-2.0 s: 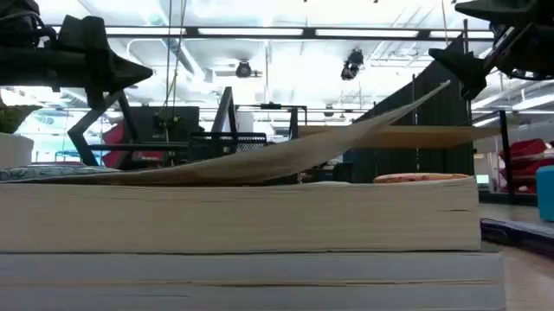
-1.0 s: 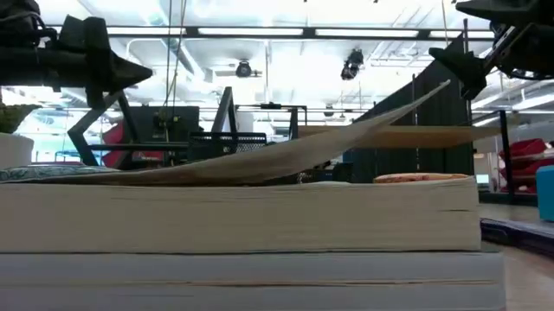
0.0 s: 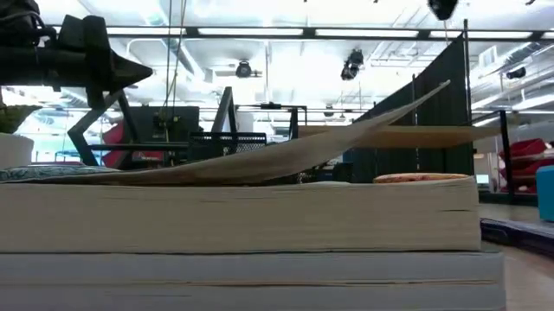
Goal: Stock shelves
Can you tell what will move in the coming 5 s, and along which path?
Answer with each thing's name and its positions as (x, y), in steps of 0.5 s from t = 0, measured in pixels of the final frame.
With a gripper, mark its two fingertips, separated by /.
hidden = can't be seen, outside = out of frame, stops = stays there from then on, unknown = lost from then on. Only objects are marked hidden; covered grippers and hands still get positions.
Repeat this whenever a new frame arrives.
blue box: (552, 194) (552, 194) (552, 194) (552, 194) (552, 194) (552, 194) (552, 194) (546, 189) (521, 174) (419, 115) (329, 98)
right gripper: (442, 19)/(485, 0) outside outside outside outside outside (552, 192)/(552, 194) (552, 181)/(552, 185) (527, 162)/(534, 167) (416, 111)/(434, 115) (317, 98)/(339, 105)

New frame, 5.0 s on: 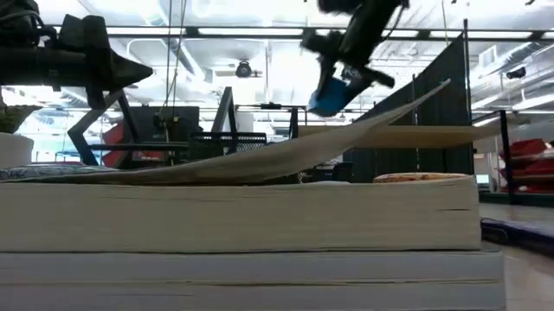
blue box: (329, 98) (319, 105) (313, 108) (308, 108) stops
orange package: (421, 194) (421, 194) (421, 194) (421, 194) (421, 194) (421, 194) (421, 194) (419, 194) (401, 138) (428, 93) (437, 97)
right gripper: (317, 98)/(339, 105) (306, 109)/(329, 116) (306, 93)/(333, 107) (325, 54)/(346, 78) (343, 52)/(364, 69) (359, 106)/(391, 89) (377, 160)/(417, 154) (403, 188)/(434, 194) (395, 132)/(399, 140) (414, 95)/(437, 95) (422, 100)/(452, 98)

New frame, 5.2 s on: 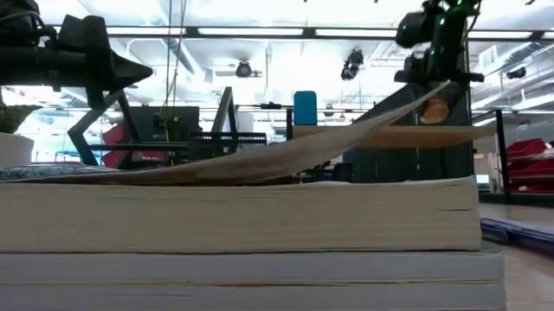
orange package: (435, 110) (437, 117) (439, 122) (441, 122) (441, 123) (441, 123) (441, 123) hidden hidden hidden hidden
paperback book with curled cover: (238, 212) (238, 212) (238, 212) (238, 212) (238, 212) (238, 212) (238, 212) (266, 205) (273, 198) (273, 192) (273, 190)
right gripper: (421, 112)/(450, 112) (422, 118)/(453, 118) (422, 122)/(457, 122) (419, 121)/(462, 121) (403, 100)/(443, 103) (341, 98)/(364, 109) (332, 184)/(366, 185) outside outside outside outside

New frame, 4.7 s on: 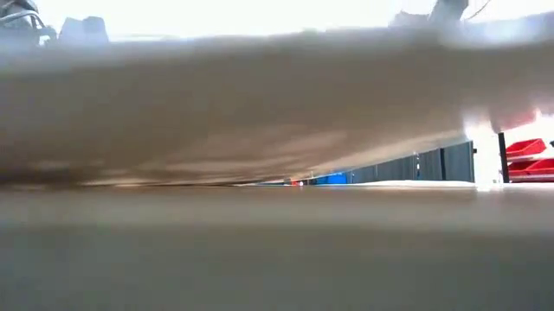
paperback book with curled cover: (273, 190) (273, 190) (273, 190) (273, 190) (273, 190) (273, 190) (273, 188) (273, 187) (273, 186) (273, 184) (273, 176)

